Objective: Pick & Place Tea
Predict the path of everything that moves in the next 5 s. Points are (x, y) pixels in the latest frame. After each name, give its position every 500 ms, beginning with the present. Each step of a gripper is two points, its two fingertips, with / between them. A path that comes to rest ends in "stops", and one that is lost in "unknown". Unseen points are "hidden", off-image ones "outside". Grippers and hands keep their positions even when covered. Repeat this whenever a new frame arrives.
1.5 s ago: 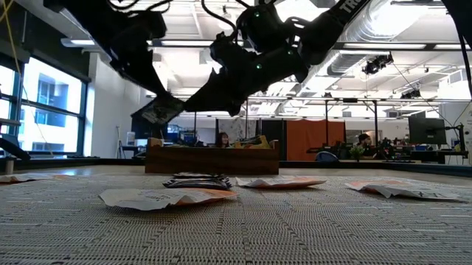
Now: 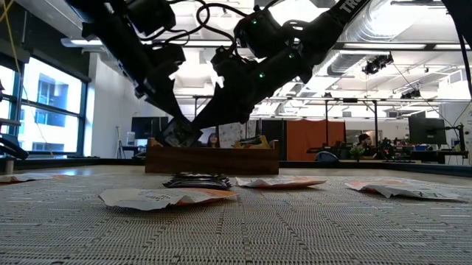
dark green tea packet: (178, 136) (178, 142) (177, 148) hidden hidden hidden hidden hidden hidden hidden hidden
dark green tea packet: (198, 176) (198, 176) (198, 176) (198, 176) (198, 176) (201, 176) (201, 176) (201, 175) (200, 175) (197, 174) (199, 150)
robot's left gripper: (181, 117)/(181, 117) (176, 119)/(178, 120) (176, 115)/(179, 116) (153, 103)/(153, 98) (159, 156)/(160, 152) (169, 176)/(171, 174) (176, 172)/(179, 169) (180, 169)/(184, 165) (185, 172)/(188, 167) (188, 169)/(192, 165) (192, 146)/(193, 138)
robot's right gripper: (194, 124)/(196, 126) (193, 123)/(195, 125) (193, 123)/(195, 125) (189, 120)/(191, 124) (219, 156)/(225, 159) (222, 168)/(231, 172) (225, 173)/(234, 177) (221, 170)/(229, 175) (213, 165)/(222, 170) (217, 167)/(218, 167) (213, 145)/(213, 145)

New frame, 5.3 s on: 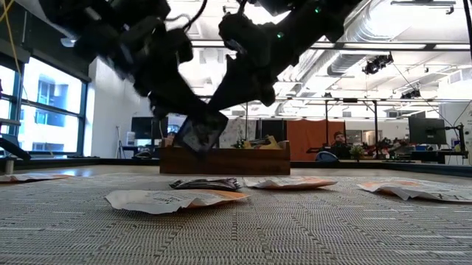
dark green tea packet: (201, 132) (215, 143) (198, 131) (190, 113) (181, 95) (173, 77) (181, 104) (189, 131) (187, 144) stops
robot's left gripper: (203, 116)/(202, 106) (202, 109)/(201, 105) (202, 112)/(201, 108) (202, 113)/(201, 109) (200, 114)/(200, 114) (176, 62)/(176, 62) (181, 85)/(181, 85) (188, 120)/(188, 120) (185, 130)/(185, 130) (182, 133)/(184, 132) (184, 113)/(187, 110)
robot's right gripper: (209, 109)/(209, 109) (222, 122)/(222, 122) (209, 111)/(209, 111) (207, 108)/(207, 108) (207, 108)/(209, 109) (219, 68)/(223, 71) (227, 80)/(231, 81) (225, 76)/(228, 78) (221, 73)/(224, 75) (217, 84)/(220, 87) (215, 77)/(216, 81)

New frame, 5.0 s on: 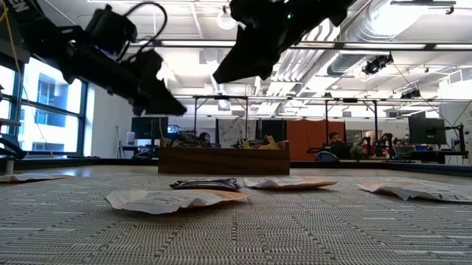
dark green tea packet: (205, 184) (205, 184) (207, 184) (204, 179) (198, 154) (188, 134) (187, 136) (185, 141) stops
white and orange tea packet: (289, 183) (289, 183) (287, 183) (287, 183) (303, 183) stops
robot's left gripper: (184, 113)/(187, 110) (186, 92)/(187, 86) (185, 95)/(185, 89) stops
robot's right gripper: (215, 77)/(216, 81) (215, 123)/(218, 129) (224, 186)/(227, 183) (231, 200)/(231, 199) (208, 136)/(208, 136) (204, 116)/(204, 116) (197, 126)/(197, 126) (193, 125)/(195, 124) (191, 94)/(195, 92) (226, 107)/(223, 113) (266, 172)/(260, 174)

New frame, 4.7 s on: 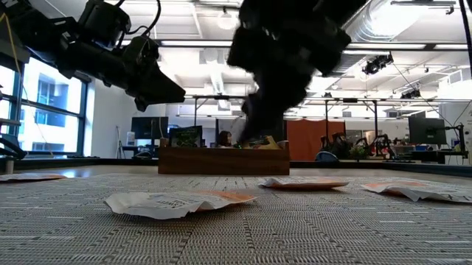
white and orange tea packet: (303, 183) (303, 183) (302, 183) (289, 175) (257, 152) (223, 130) (221, 141) (222, 144) stops
robot's left gripper: (184, 98)/(185, 93) (184, 98)/(185, 93) (184, 98)/(185, 93) (184, 98)/(185, 93) (184, 98)/(185, 93) (184, 98)/(185, 93) (184, 98)/(185, 93) (184, 99)/(184, 93) (171, 116)/(171, 109) (17, 139)/(19, 133) outside
robot's right gripper: (245, 136)/(241, 142) (264, 180)/(259, 180) (276, 193)/(267, 189) (281, 209)/(280, 209) (223, 121)/(223, 121) (223, 118)/(223, 118) (216, 127)/(217, 127) (200, 106)/(206, 104) (192, 87)/(193, 88) (197, 98)/(198, 97) (210, 114)/(211, 111)

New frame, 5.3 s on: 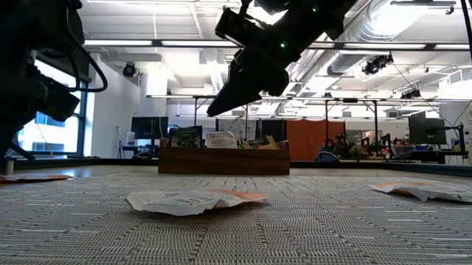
white and orange tea packet: (32, 178) (54, 178) (75, 178) (92, 177) (92, 175) (96, 178) (96, 178) (96, 178) (96, 178) (99, 178) (107, 177)
robot's left gripper: outside outside (73, 138)/(73, 138) (85, 140)/(81, 137) (73, 179)/(64, 181) (65, 179)/(54, 179) (68, 173)/(53, 170) (80, 173)/(73, 174) (78, 177)/(72, 172) (73, 181)/(70, 180) (74, 157)/(74, 157)
robot's right gripper: (209, 113)/(210, 110) (208, 112)/(209, 109) (179, 72)/(183, 76) (147, 76)/(151, 83) (121, 173)/(125, 173) (140, 196)/(140, 195) (140, 196)/(140, 196) (139, 197)/(139, 197) (139, 197)/(139, 197) (136, 194)/(136, 194) (132, 153)/(136, 153)

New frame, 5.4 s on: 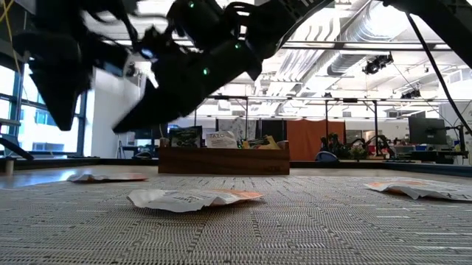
white and orange tea packet: (107, 177) (107, 177) (107, 178) (114, 176) (130, 171) (214, 77) (227, 116) (226, 122) (226, 127) (227, 129) (226, 135)
robot's left gripper: (66, 133)/(66, 133) (79, 78)/(79, 78) (82, 75)/(82, 75) (82, 76)/(82, 76) (80, 77)/(80, 77) (84, 76)/(84, 76) stops
robot's right gripper: (116, 129)/(119, 130) (105, 129)/(108, 129) (107, 172)/(112, 169) (128, 202)/(129, 199) (130, 166)/(130, 166) (216, 77)/(216, 77) (232, 115)/(232, 115) (230, 130)/(231, 130) (229, 131)/(230, 131) (229, 131)/(229, 131) (226, 132)/(233, 135)

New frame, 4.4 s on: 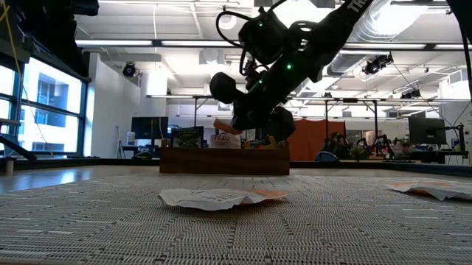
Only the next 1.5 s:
white and orange tea packet: (227, 127) (226, 133) (225, 139) (223, 144)
robot's right gripper: (231, 130)/(231, 131) (227, 132)/(232, 134) (213, 120)/(224, 123) (222, 128)/(230, 127)

